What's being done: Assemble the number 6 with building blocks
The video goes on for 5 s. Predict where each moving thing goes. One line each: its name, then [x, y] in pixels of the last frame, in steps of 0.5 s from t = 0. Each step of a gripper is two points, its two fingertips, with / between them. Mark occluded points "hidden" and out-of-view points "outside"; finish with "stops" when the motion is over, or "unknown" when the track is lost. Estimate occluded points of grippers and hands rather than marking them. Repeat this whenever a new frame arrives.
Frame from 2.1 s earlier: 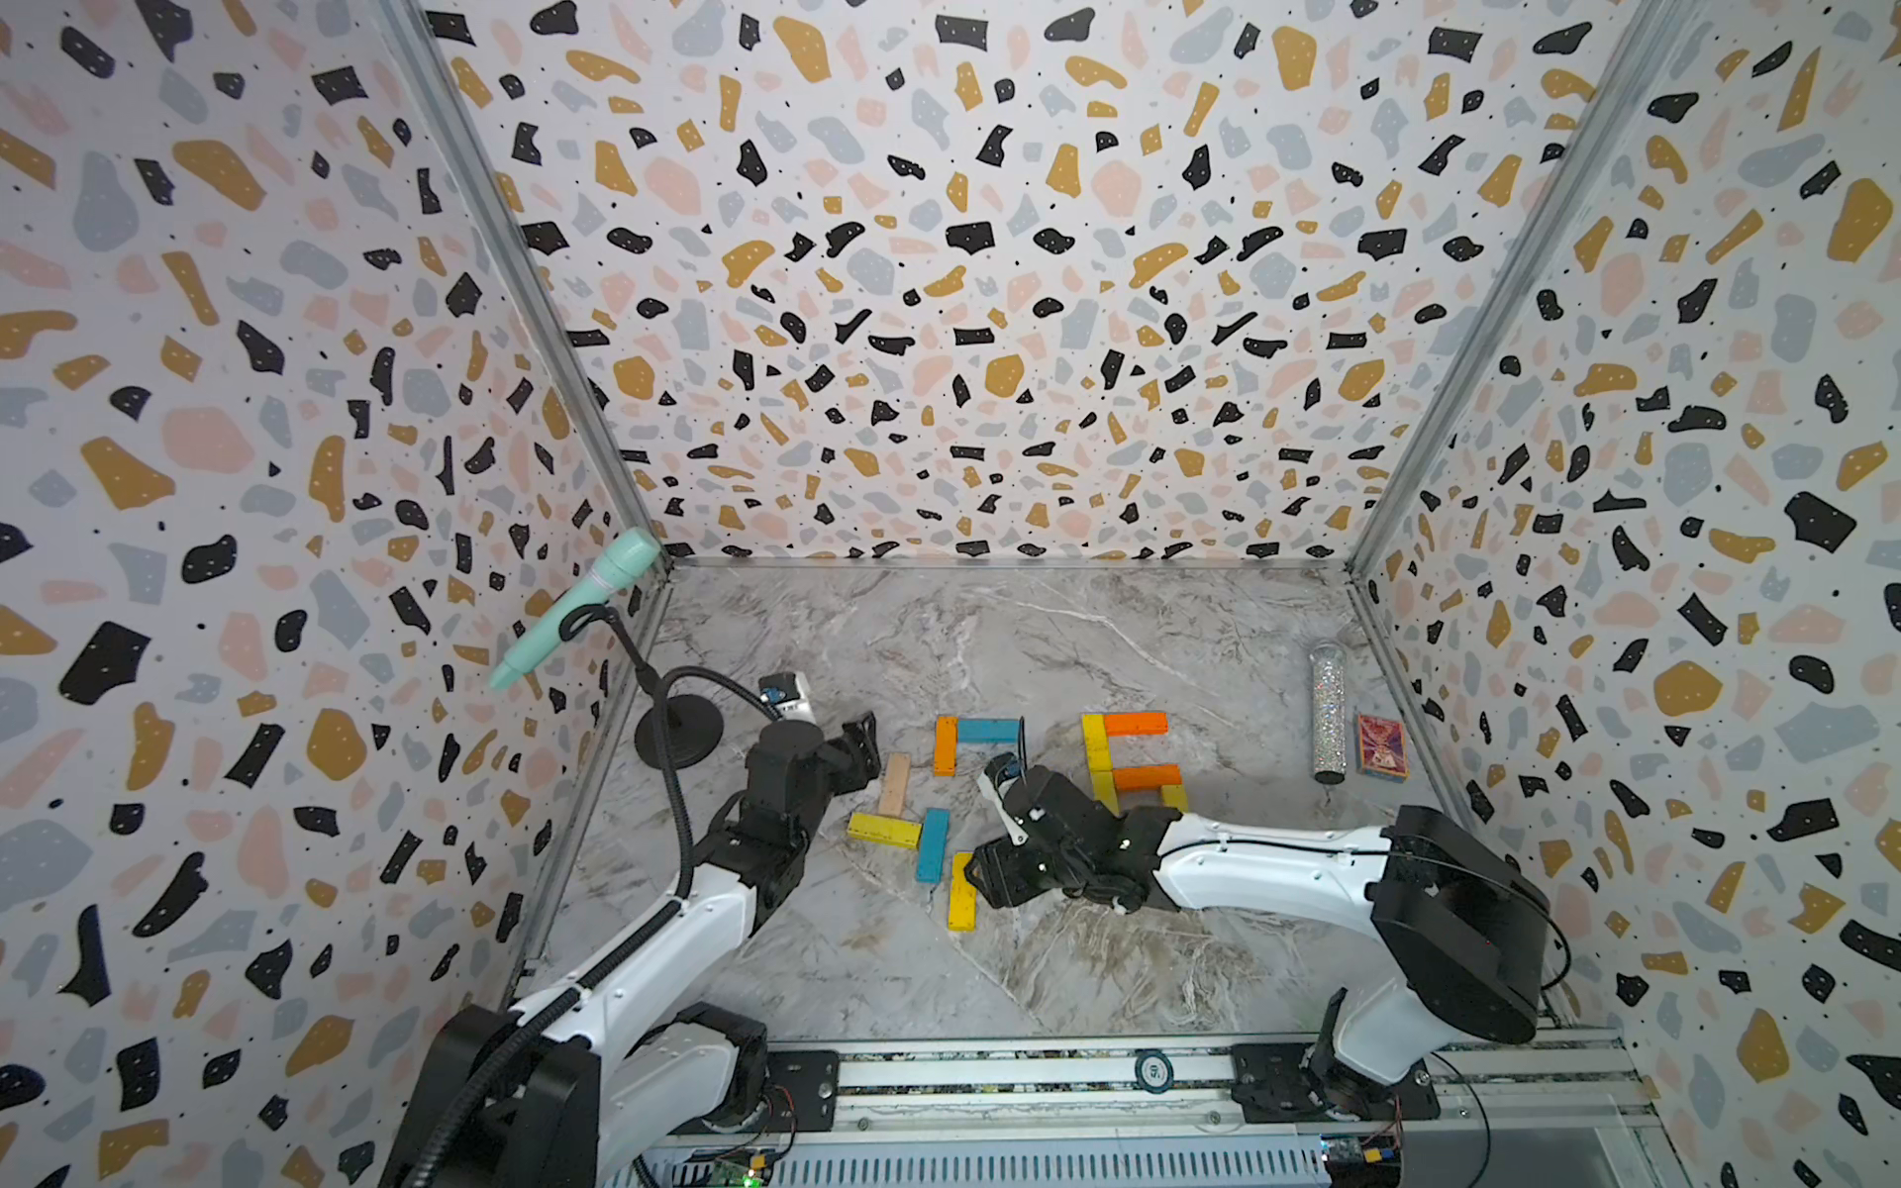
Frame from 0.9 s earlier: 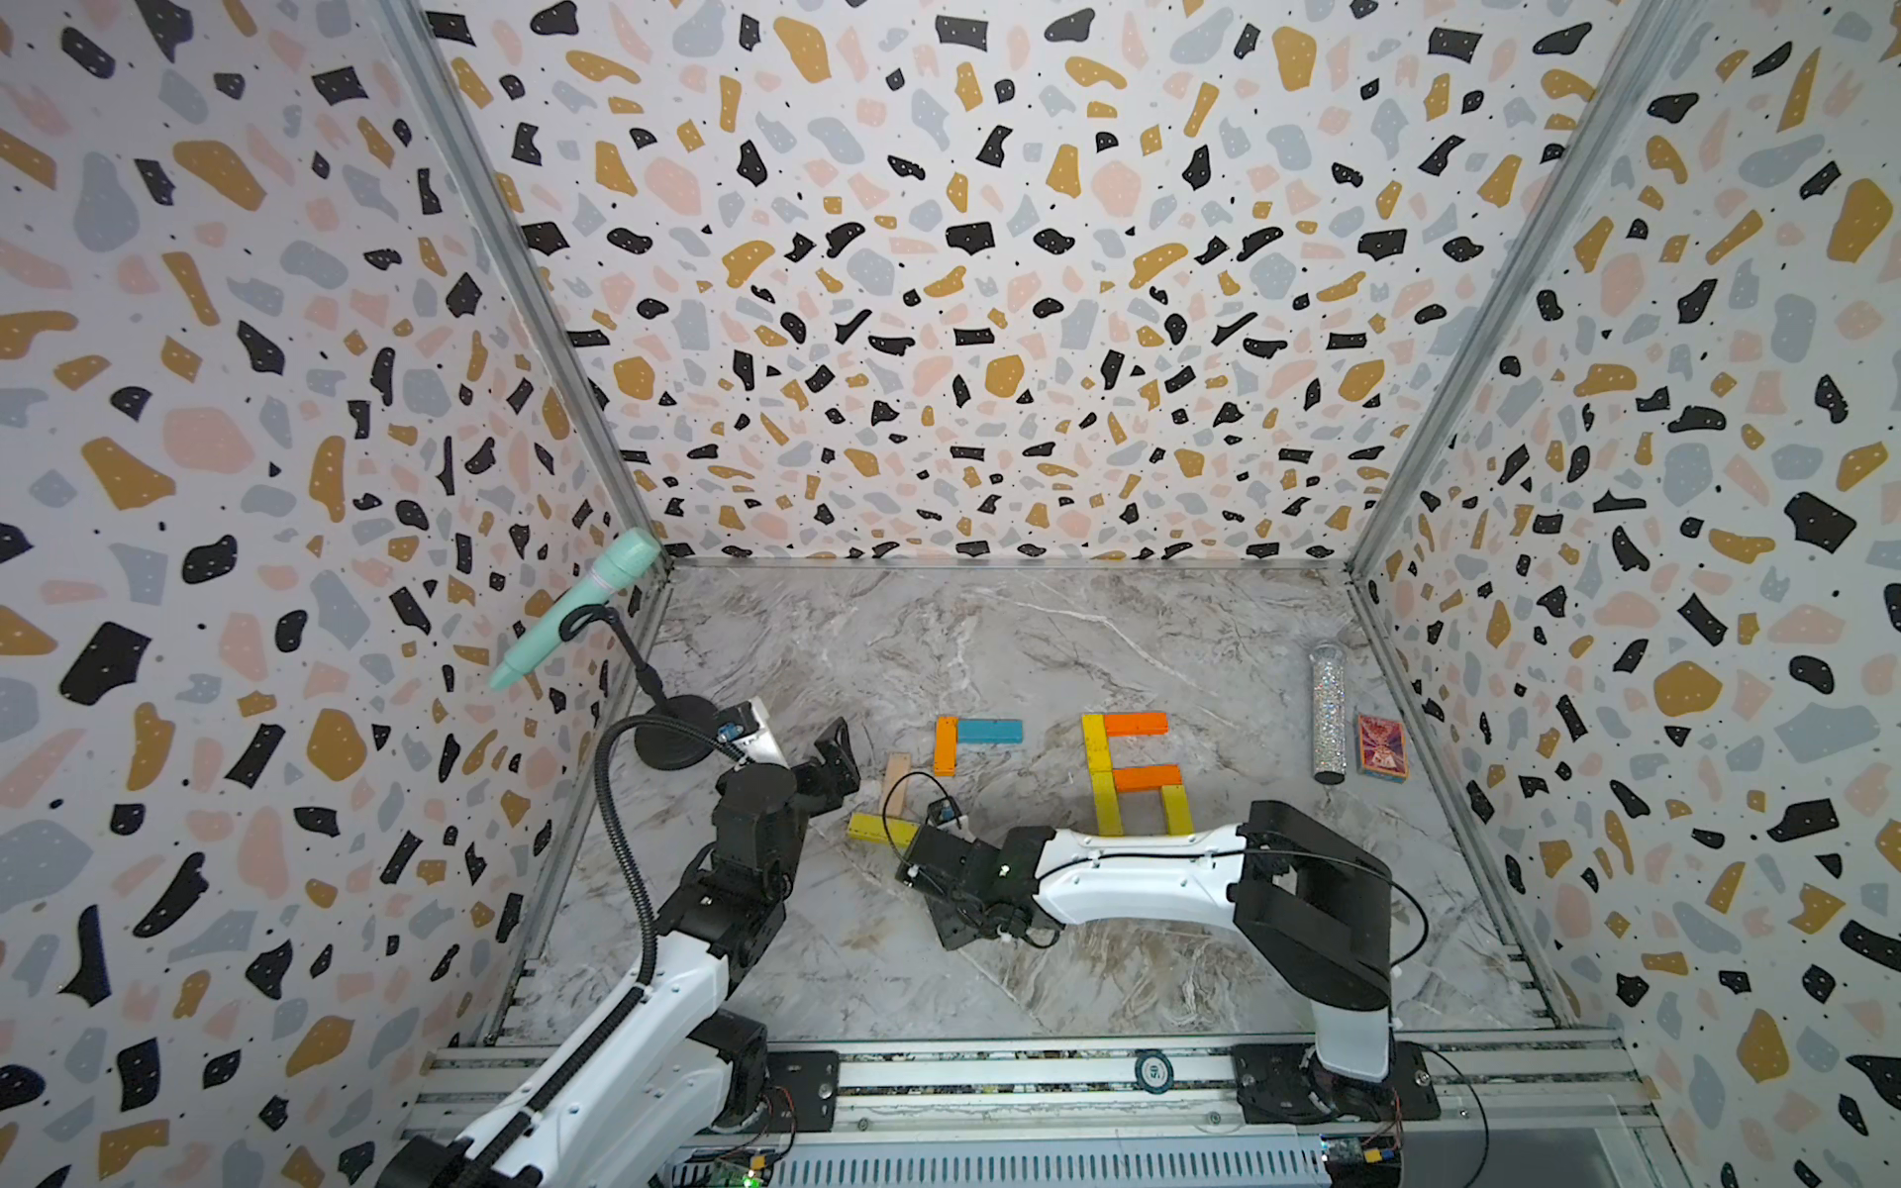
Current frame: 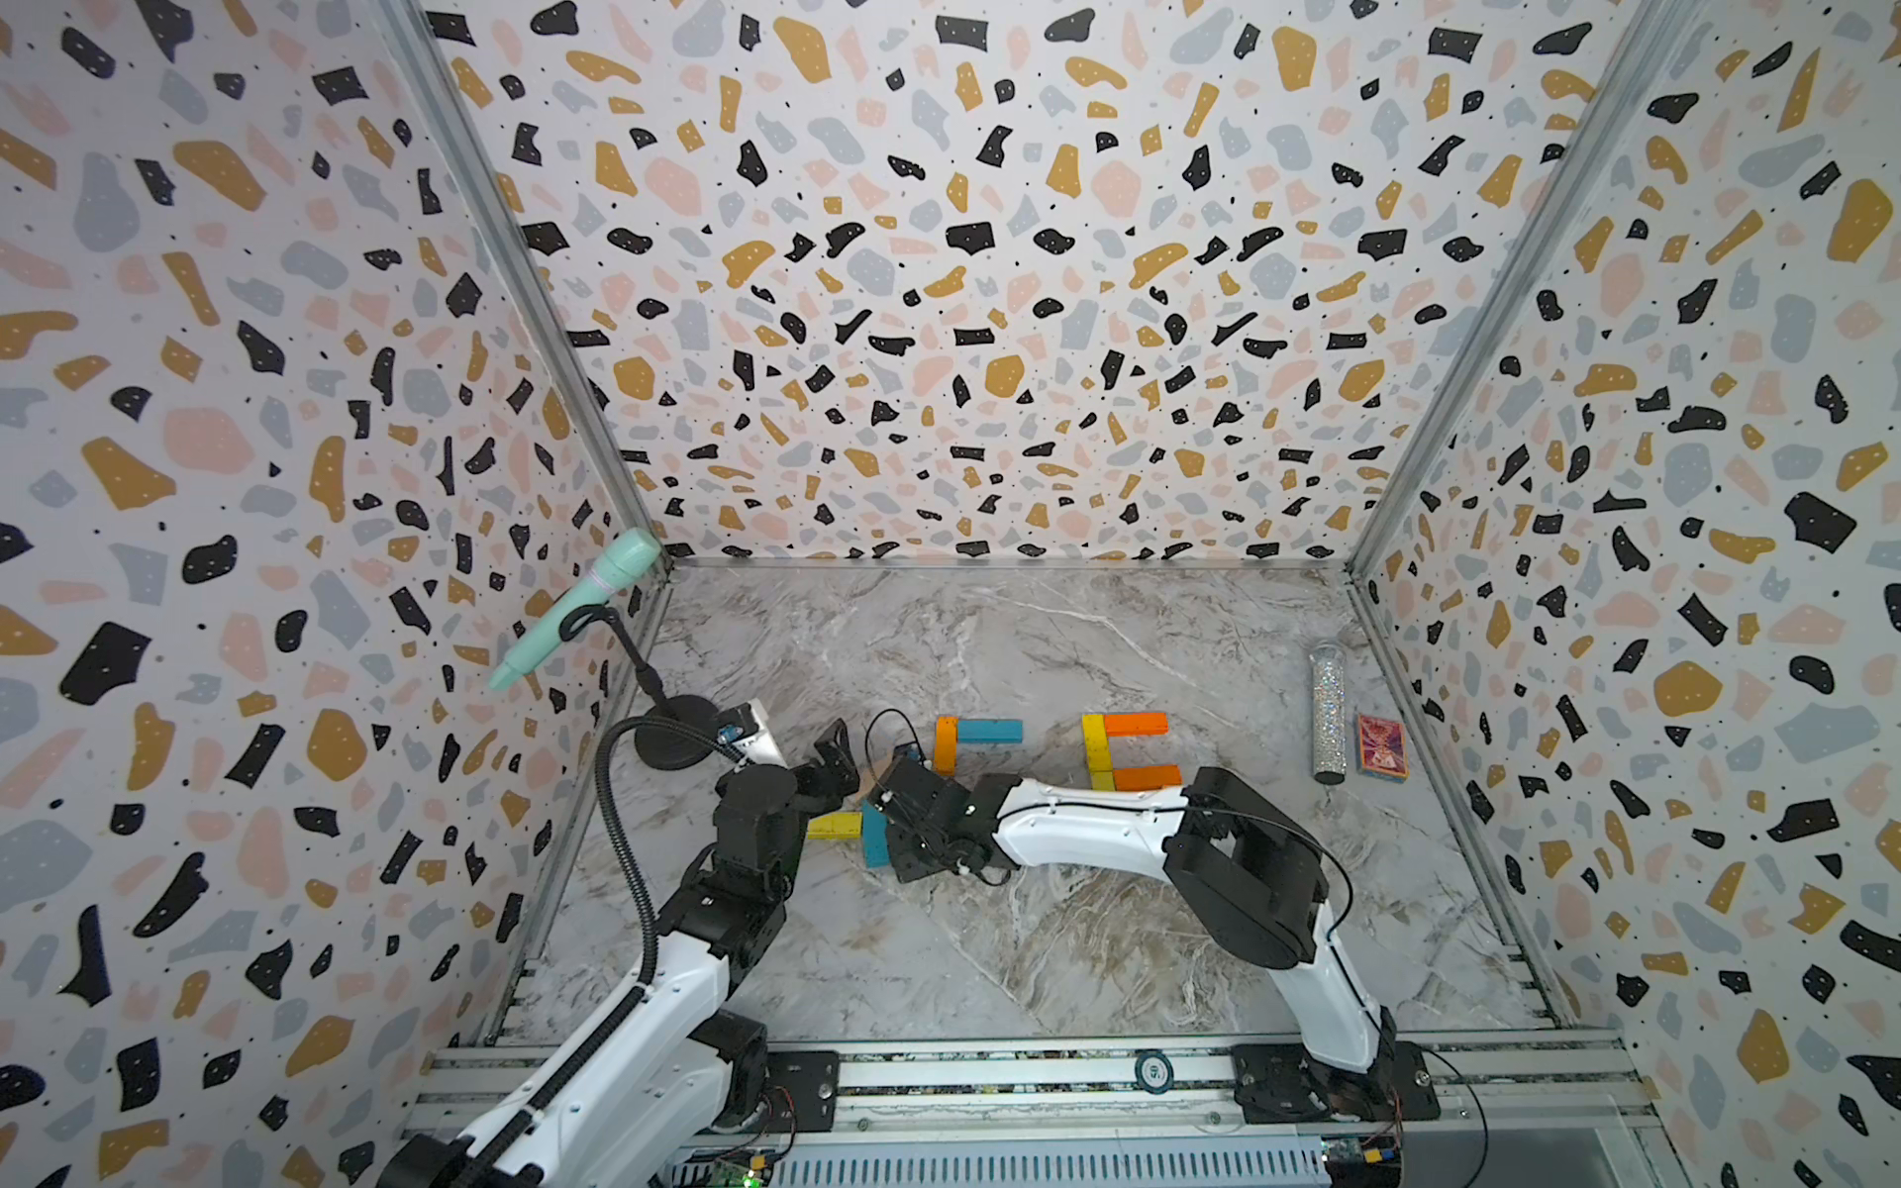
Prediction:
left gripper: [861, 778]/[843, 722] [872, 797]/[864, 746] [883, 816]/[884, 770] [892, 830]/[894, 786] [902, 846]/[902, 801] [909, 843]/[909, 799] [917, 830]/[915, 785] stops
right gripper: [903, 879]/[891, 846] [942, 875]/[925, 840] [981, 871]/[959, 833] [991, 886]/[967, 857] [982, 892]/[959, 870] [968, 887]/[945, 866] stops

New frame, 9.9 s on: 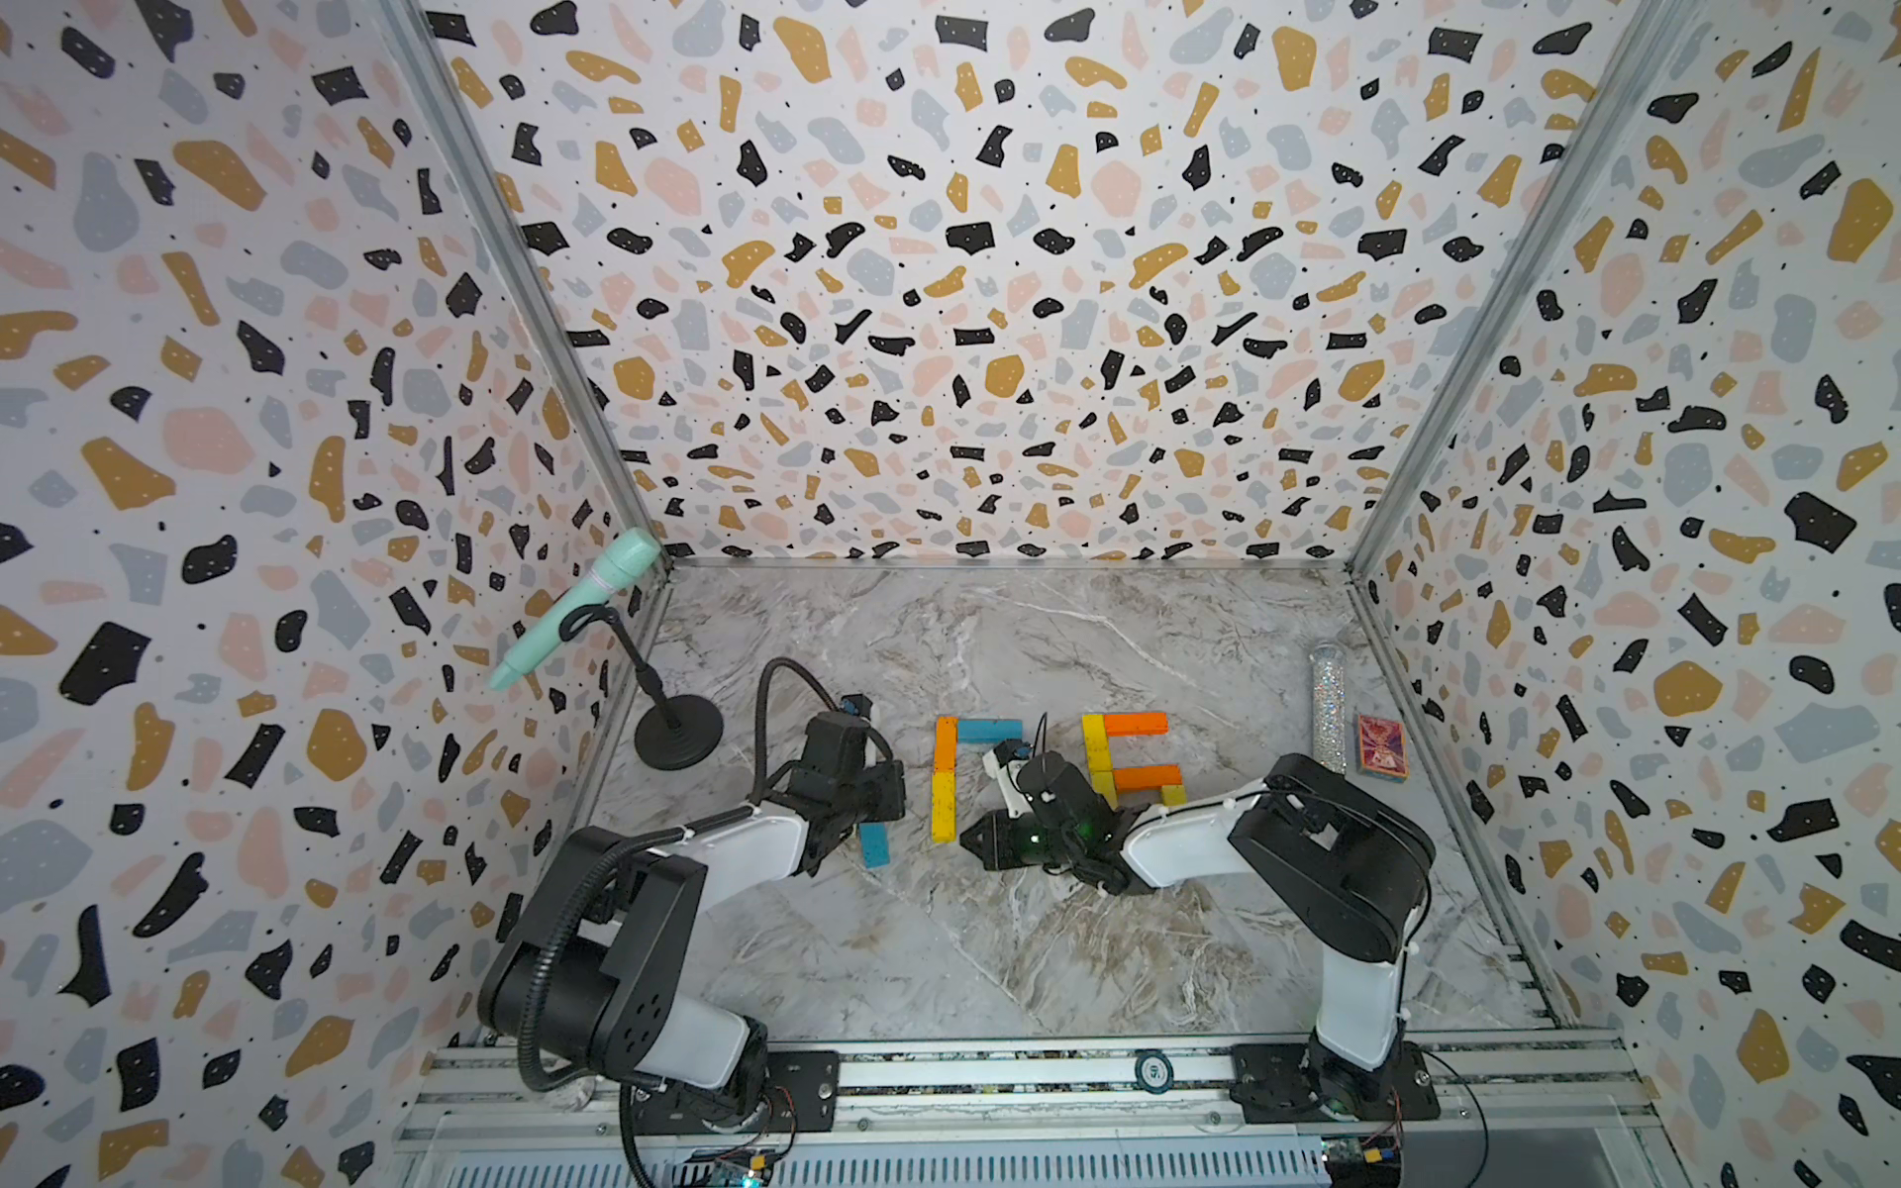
blue block: [873, 832] [873, 832] [873, 832] [873, 832] hidden hidden hidden hidden [931, 794] [981, 802] [1001, 803]
left gripper: [903, 814]/[903, 766] [897, 814]/[897, 763] [887, 778]/[883, 727] [837, 685]/[828, 633] [751, 661]/[736, 611] [773, 677]/[770, 630] [776, 680]/[773, 632] [779, 687]/[781, 639] [796, 692]/[802, 644] [855, 754]/[861, 714] [879, 778]/[885, 740]
right gripper: [983, 864]/[959, 838] [980, 861]/[956, 835] [960, 852]/[935, 824] [903, 847]/[875, 809] [870, 887]/[846, 848] [849, 896]/[825, 854] [872, 901]/[848, 859] [893, 882]/[867, 842] [961, 846]/[935, 814] [1015, 842]/[991, 816] [1039, 838]/[1015, 817]

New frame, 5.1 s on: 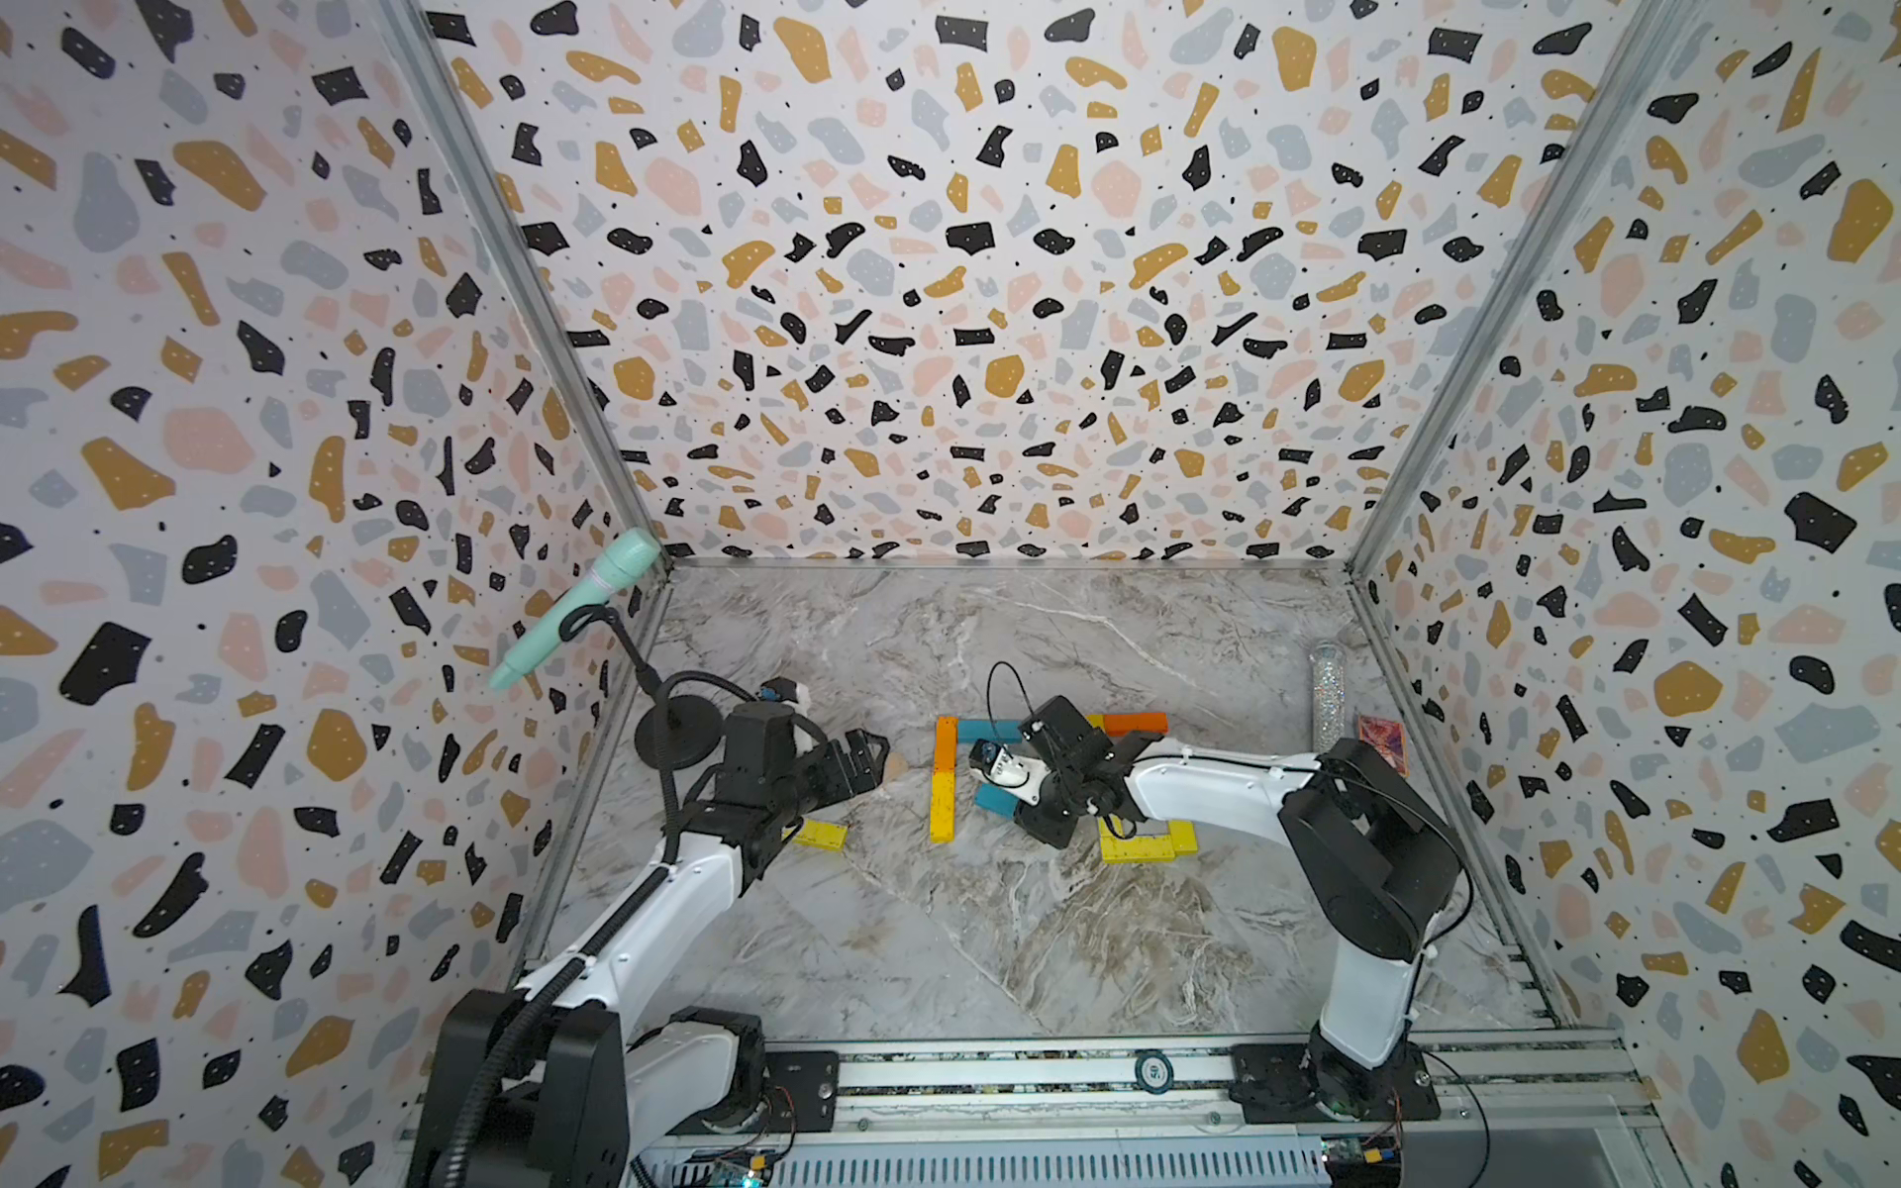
left gripper: [879, 778]/[885, 740] [879, 778]/[885, 740] [891, 796]/[897, 757] [894, 805]/[900, 769] [894, 815]/[900, 779] [897, 820]/[900, 784] [901, 812]/[904, 776] stops
right gripper: [1040, 838]/[1016, 817] [1037, 829]/[1010, 805] [1043, 849]/[1019, 817] [1040, 849]/[1019, 817] [1040, 836]/[1021, 801] [1043, 823]/[1025, 784] [1032, 817]/[1011, 782] [1024, 812]/[1001, 781] [1018, 814]/[994, 785] [1030, 817]/[1006, 789] [1049, 810]/[1027, 783]

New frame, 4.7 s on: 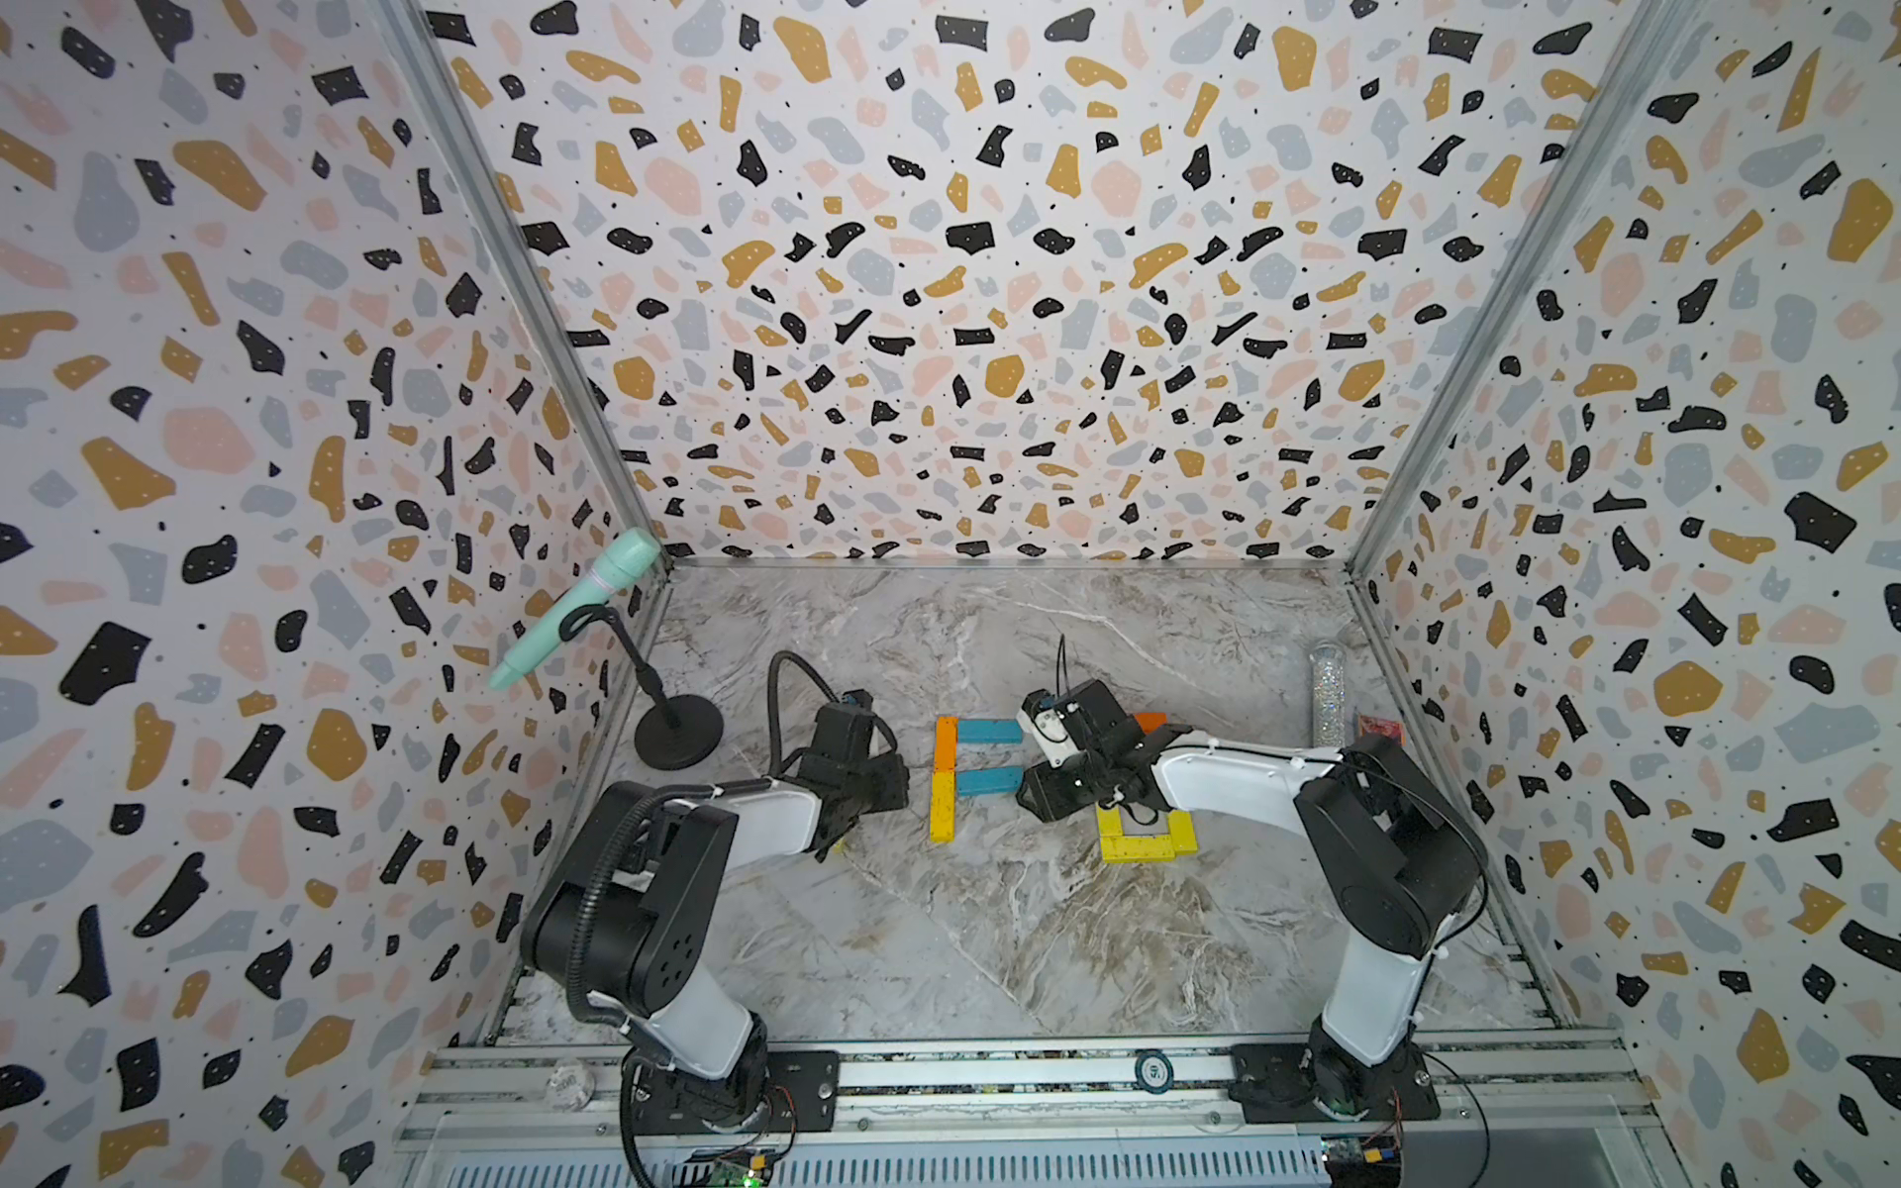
lemon yellow block: hidden hidden hidden hidden hidden [811, 832] [811, 832] [811, 832] [824, 826] [890, 801] [1040, 823]
left gripper: [906, 805]/[906, 766] [906, 805]/[906, 766] [906, 805]/[906, 766] [906, 805]/[906, 766] [901, 792]/[901, 753] [875, 739]/[875, 694] [838, 722]/[839, 674] [801, 704]/[803, 654] [807, 700]/[811, 649] [833, 695]/[839, 645] [904, 771]/[910, 726]
right gripper: [1040, 817]/[1016, 790] [1054, 805]/[1034, 778] [1051, 808]/[1030, 782] [1048, 811]/[1027, 784] [1042, 809]/[1020, 782] [1011, 807]/[984, 778] [930, 835]/[900, 808] [848, 862]/[816, 838] [842, 858]/[810, 833] [908, 842]/[880, 809] [1045, 873]/[1029, 832]

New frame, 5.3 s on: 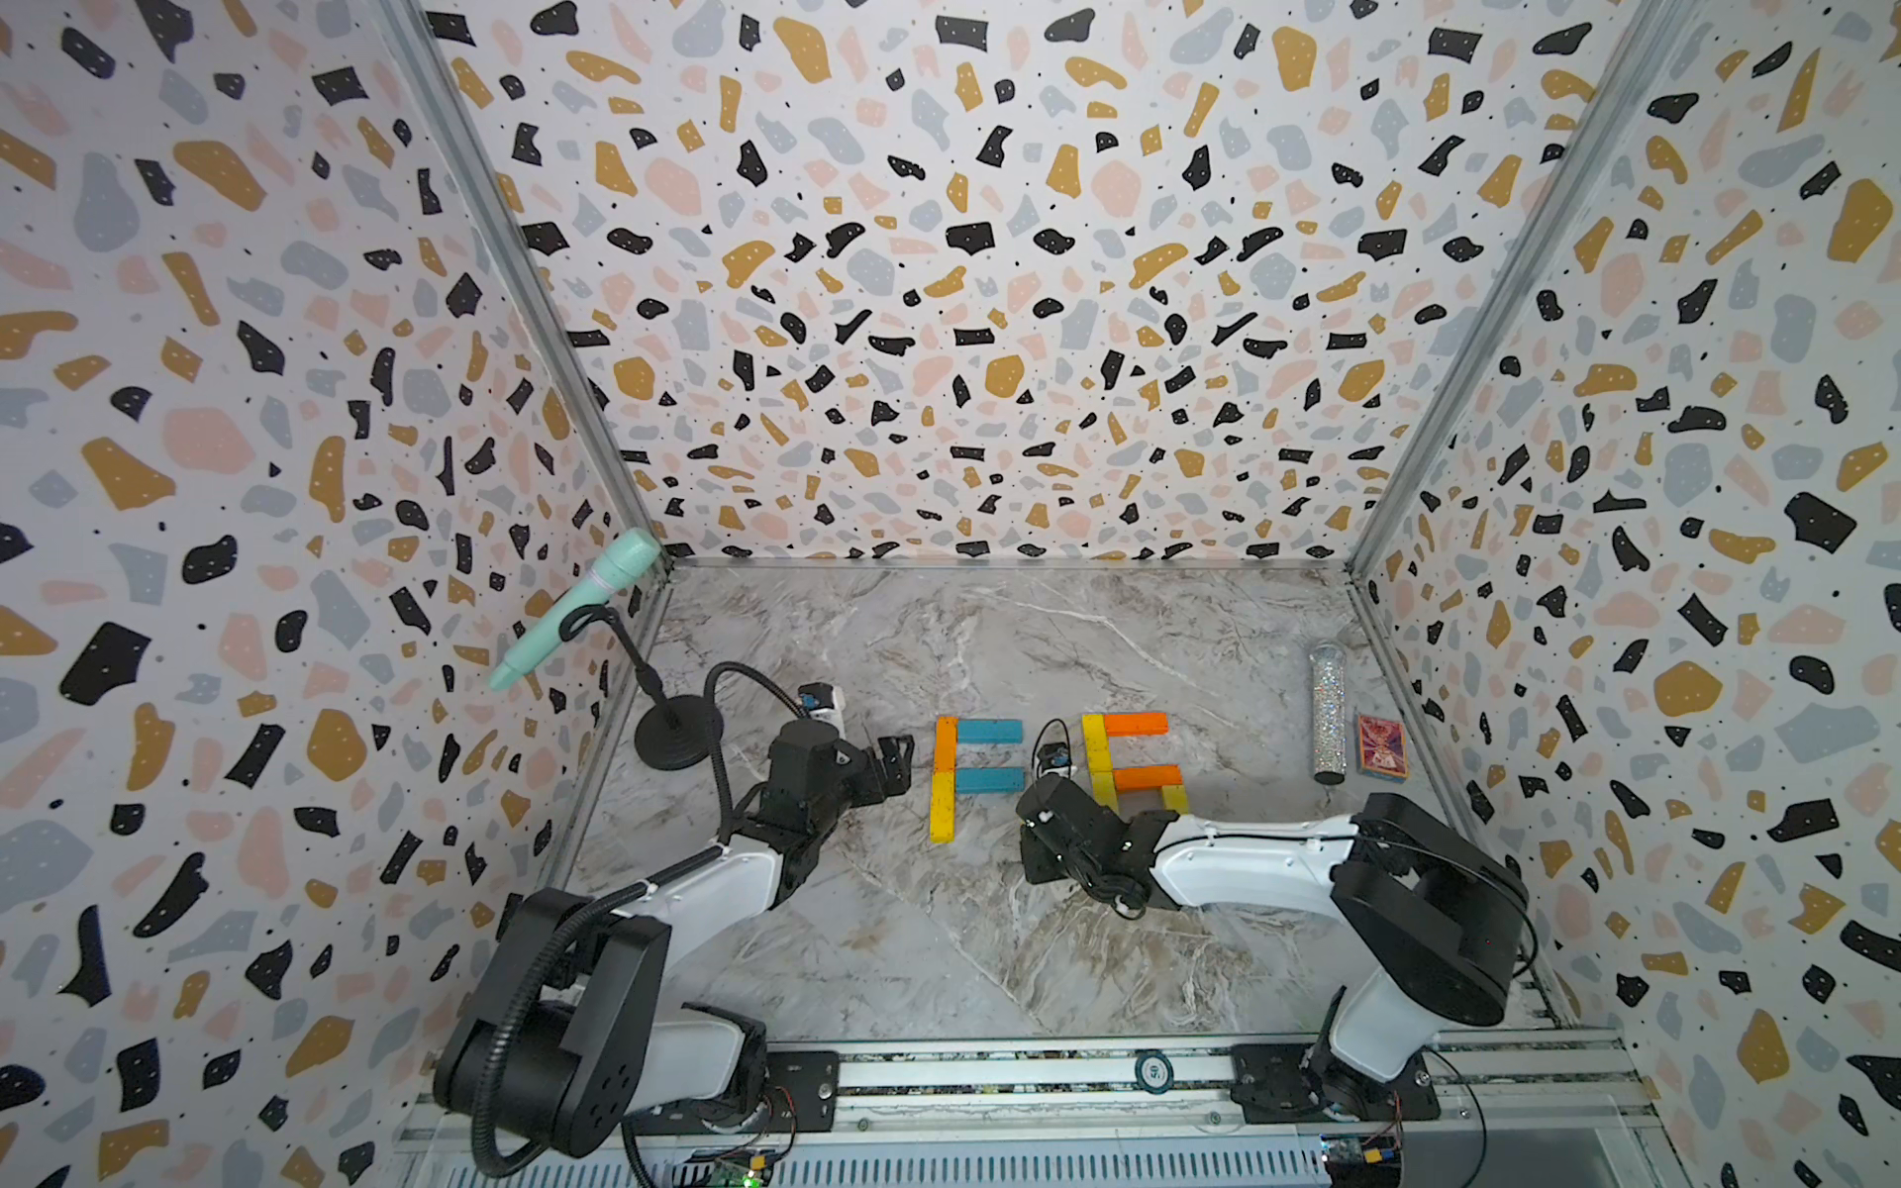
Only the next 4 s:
right gripper: [1034, 882]/[1022, 843] [1017, 875]/[1005, 839] [1039, 900]/[1020, 864] stops

